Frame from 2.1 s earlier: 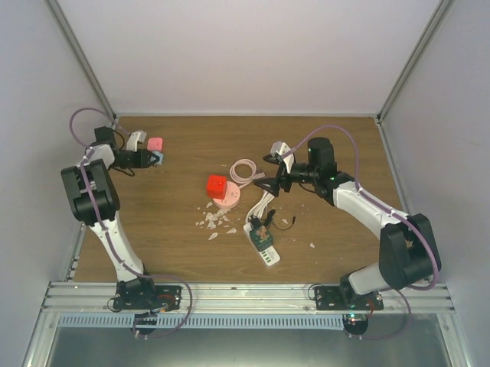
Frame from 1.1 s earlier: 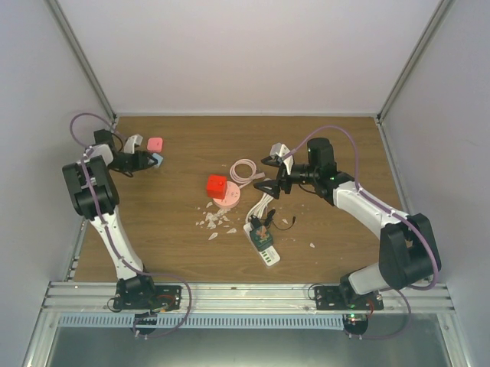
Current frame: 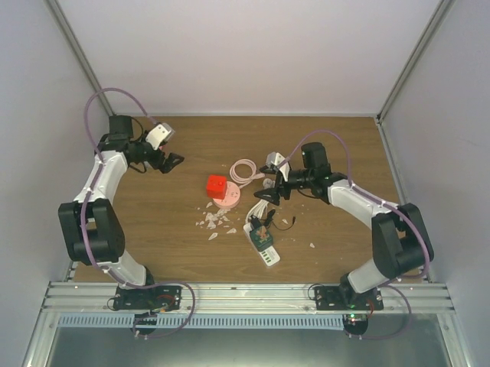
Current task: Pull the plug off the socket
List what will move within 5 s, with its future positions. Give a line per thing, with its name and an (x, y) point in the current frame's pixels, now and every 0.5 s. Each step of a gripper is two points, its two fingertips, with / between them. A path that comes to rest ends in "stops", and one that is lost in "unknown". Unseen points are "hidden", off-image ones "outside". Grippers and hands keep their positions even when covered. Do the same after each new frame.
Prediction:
red cube plug: (217, 187) (217, 187) (217, 187) (216, 188) (215, 194) (211, 206) (205, 206) (206, 203) stops
round pink socket with cord: (227, 195) (227, 195) (227, 195) (227, 196) (226, 201) (221, 213) (216, 213) (218, 209) stops
robot's left gripper: (166, 142)/(182, 159) (189, 144)/(195, 168) (217, 167)/(213, 191) (219, 173)/(215, 195) (217, 187)/(214, 203) (212, 198)/(209, 214) (206, 198)/(204, 214) (206, 194)/(207, 210) stops
robot's right gripper: (255, 194)/(261, 171) (255, 194)/(260, 171) (254, 195)/(260, 172) (254, 195)/(260, 172) (249, 200)/(253, 176) (233, 207)/(234, 190) (221, 205)/(222, 192) stops

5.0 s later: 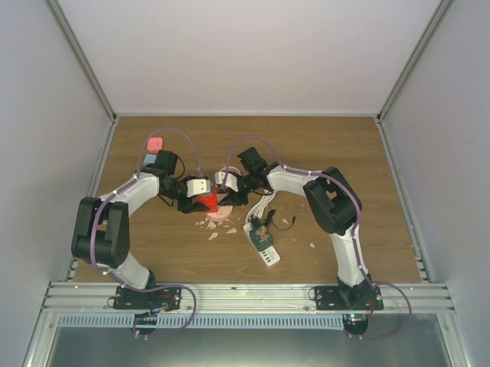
red cube plug: (207, 200) (207, 194) (201, 187) (174, 174) (151, 173) hidden hidden hidden hidden hidden (136, 180)
robot's left gripper: (208, 193)/(209, 209) (211, 183)/(211, 199) (204, 182)/(205, 198) (172, 166)/(176, 182) (145, 164)/(146, 181) (133, 171)/(129, 188) (136, 172)/(129, 186) (138, 171)/(131, 188) (141, 163)/(134, 188) (147, 146)/(154, 172) (159, 139)/(177, 163)
robot's right gripper: (221, 205)/(220, 195) (221, 205)/(220, 194) (222, 205)/(222, 193) (223, 201)/(223, 186) (224, 200)/(224, 185) (225, 200)/(225, 185) (225, 200)/(226, 185) (226, 199)/(226, 184) (228, 198)/(229, 182) (228, 189)/(232, 170) (226, 176)/(233, 156)

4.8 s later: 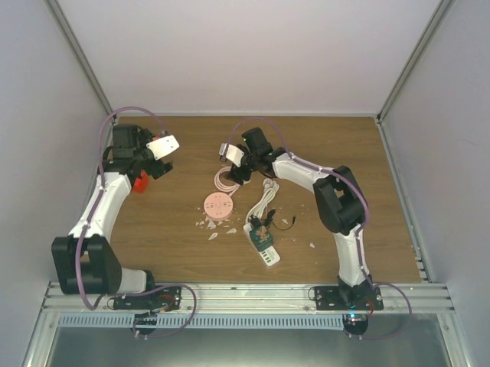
round pink socket with cord: (218, 206) (218, 206) (233, 194) (260, 177) (295, 172) (314, 173) stops
robot's left gripper: (154, 137)/(171, 162) (170, 153)/(188, 177) (175, 157)/(192, 181) (183, 158)/(198, 183) (191, 163)/(203, 189) (192, 162)/(205, 188) (193, 162)/(205, 188) (194, 165)/(205, 191) (194, 166)/(205, 193) stops
robot's right gripper: (226, 177)/(232, 157) (229, 176)/(236, 157) (251, 168)/(261, 150) (287, 163)/(299, 148) (324, 163)/(339, 150) (344, 167)/(360, 154) (336, 157)/(349, 138) (294, 191)/(295, 165) (284, 224)/(280, 196) (291, 238)/(287, 223) (286, 256)/(282, 247)

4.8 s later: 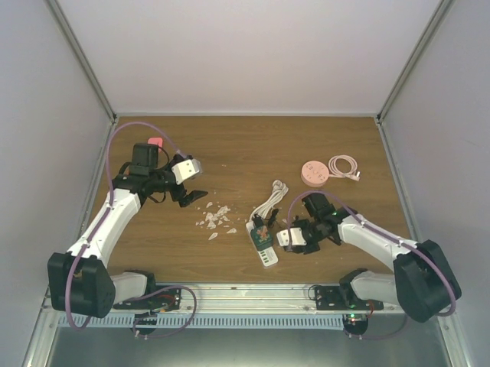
white power strip: (262, 243) (253, 244) (236, 239) (227, 235) (227, 235) (227, 235) (235, 237) (241, 239) stops
dark green cube plug: (261, 238) (253, 238) (235, 232) (226, 228) (227, 228) (227, 228) (235, 231) (241, 233) stops
black adapter with thin cable: (258, 222) (254, 222) hidden hidden (240, 219) (240, 219) (250, 227) (258, 233) stops
robot's left gripper: (197, 167)/(207, 193) (199, 166)/(209, 192) (197, 166)/(209, 189) (195, 165)/(208, 186) (196, 166)/(209, 187) (196, 166)/(209, 187) (197, 160)/(209, 181) (203, 167)/(212, 188) (223, 203)/(226, 228) (234, 226)/(234, 249) (238, 228)/(238, 245)
robot's right gripper: (288, 250)/(285, 241) (273, 263)/(270, 255) (235, 259)/(231, 249) (242, 262)/(235, 249) (258, 224)/(251, 202) (266, 206)/(263, 192) (285, 215)/(283, 204) (297, 236)/(294, 219) (268, 227)/(264, 204) (255, 245)/(250, 226) (254, 243)/(251, 232)

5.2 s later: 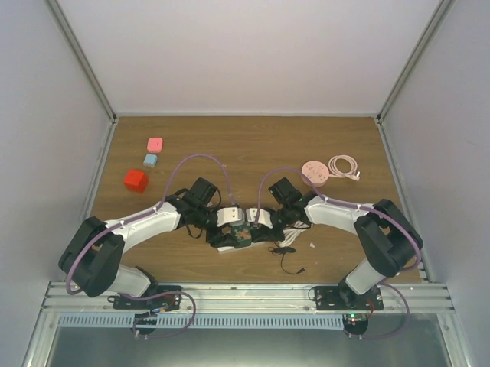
white power strip: (241, 240) (237, 235) stops
dark green cube plug: (241, 235) (237, 228) (236, 227) (234, 227) (225, 221) (192, 207) (158, 203) hidden hidden hidden (129, 203)
black adapter with thin cable: (257, 234) (253, 229) stops
robot's left gripper: (237, 227)/(238, 244) (233, 209)/(233, 234) (236, 217)/(236, 236) (234, 217)/(234, 233) (229, 214)/(229, 230) (192, 191)/(195, 208) (152, 199)/(150, 216) (139, 200)/(135, 216) (135, 198)/(130, 215) (141, 182)/(137, 208) (180, 176)/(181, 205)
robot's right gripper: (253, 241)/(252, 234) (249, 235)/(248, 229) (247, 235)/(247, 229) (245, 234)/(245, 228) (245, 234)/(245, 228) (245, 239)/(244, 223) stops

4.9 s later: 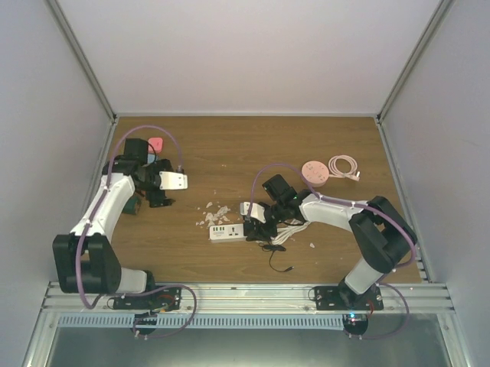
black adapter with thin cable: (250, 228) (250, 228) (250, 228) (250, 228) (249, 227) (248, 223) (251, 208) (254, 171) (256, 156) (260, 150) (263, 150)
robot's left gripper: (173, 173)/(174, 201) (218, 210)/(218, 236) (224, 224)/(223, 250) (227, 225)/(227, 246) (227, 227)/(227, 240) (227, 227)/(227, 241) (226, 222)/(227, 242) (230, 170)/(237, 197) (235, 146)/(246, 171) (239, 141)/(250, 163) (249, 146)/(258, 164)
robot's right gripper: (247, 240)/(246, 222) (247, 235)/(246, 223) (246, 233)/(246, 224) (246, 232)/(246, 225) (246, 232)/(246, 226) (244, 228)/(244, 221) (248, 214)/(248, 207) (253, 174)/(254, 166) (256, 156)/(259, 151) (257, 148)/(259, 145) (257, 149)/(259, 148)

